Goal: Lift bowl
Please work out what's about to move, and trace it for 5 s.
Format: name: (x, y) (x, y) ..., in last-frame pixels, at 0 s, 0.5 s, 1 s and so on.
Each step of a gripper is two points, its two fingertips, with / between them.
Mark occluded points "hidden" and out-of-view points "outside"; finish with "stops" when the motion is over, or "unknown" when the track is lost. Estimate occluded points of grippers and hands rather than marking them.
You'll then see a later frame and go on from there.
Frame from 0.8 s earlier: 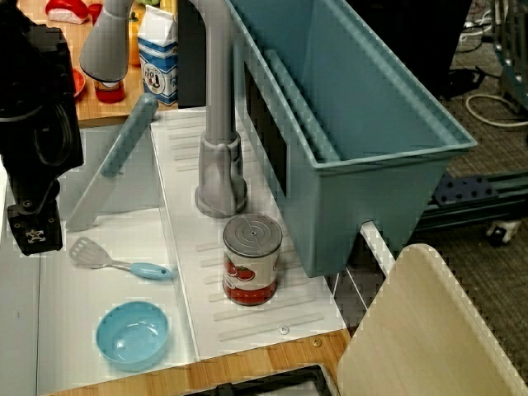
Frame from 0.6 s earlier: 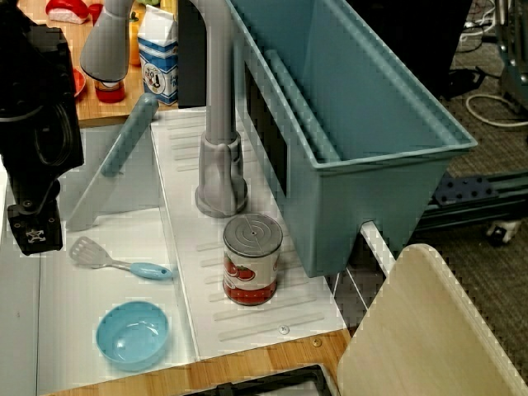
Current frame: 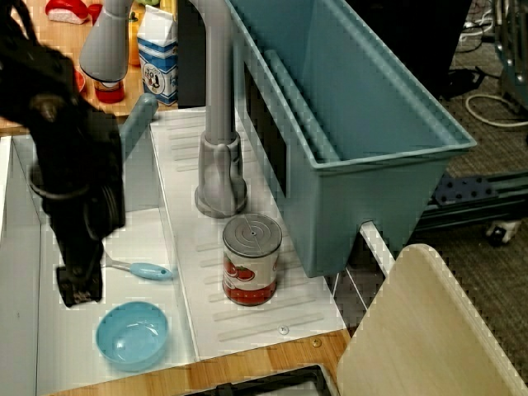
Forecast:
light blue bowl: (133, 336) (133, 336) (133, 336) (133, 336) (133, 336) (133, 336) (133, 336) (133, 336) (137, 335) (127, 319) (103, 286)
black robot gripper: (86, 293)/(89, 244) (128, 322)/(128, 275) (126, 333)/(127, 288) (124, 345)/(126, 301) (126, 354)/(127, 311) (133, 360)/(132, 318) (141, 366)/(137, 326) (144, 369)/(141, 337) (144, 360)/(142, 345) (132, 341)/(131, 333) (103, 306)/(104, 298)

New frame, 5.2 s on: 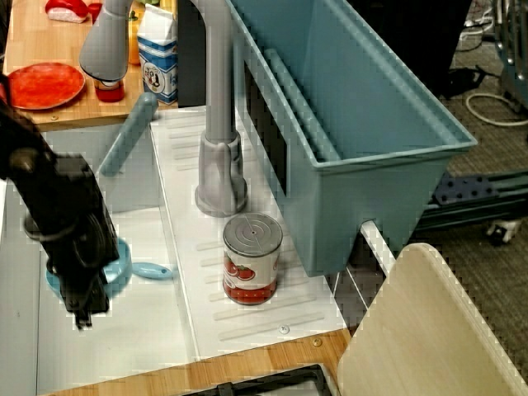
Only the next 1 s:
light blue bowl: (89, 268) (66, 219) (60, 179)
black robot gripper: (87, 286)/(87, 279) (62, 234)/(64, 227) (55, 193)/(57, 185)

